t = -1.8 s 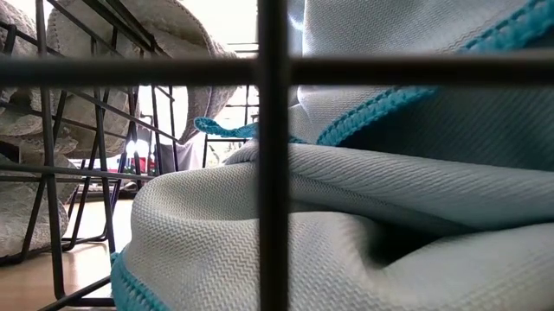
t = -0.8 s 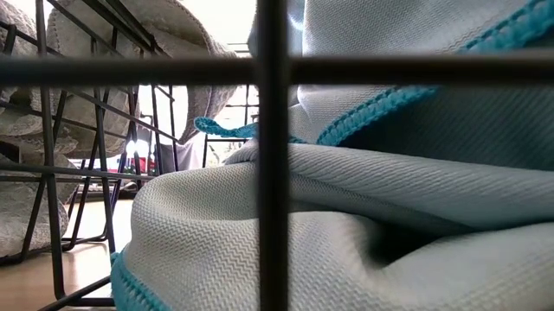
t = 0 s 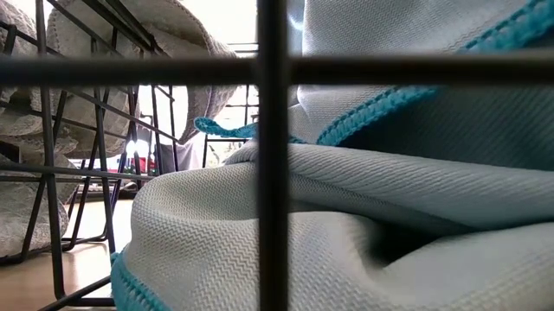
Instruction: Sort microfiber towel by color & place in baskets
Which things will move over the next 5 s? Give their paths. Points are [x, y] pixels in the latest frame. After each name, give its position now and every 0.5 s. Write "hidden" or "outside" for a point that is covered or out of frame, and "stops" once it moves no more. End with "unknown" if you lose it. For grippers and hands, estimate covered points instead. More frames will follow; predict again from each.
light blue towel with teal trim: hidden hidden [260, 16] [261, 31] [262, 31] [263, 28] [266, 32] [268, 36] stops

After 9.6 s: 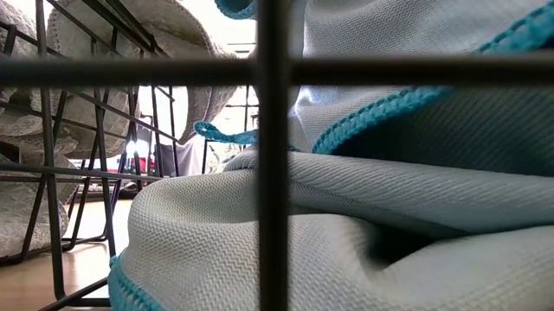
gray microfiber towel: hidden hidden hidden hidden hidden hidden hidden hidden hidden [77, 38] [71, 54]

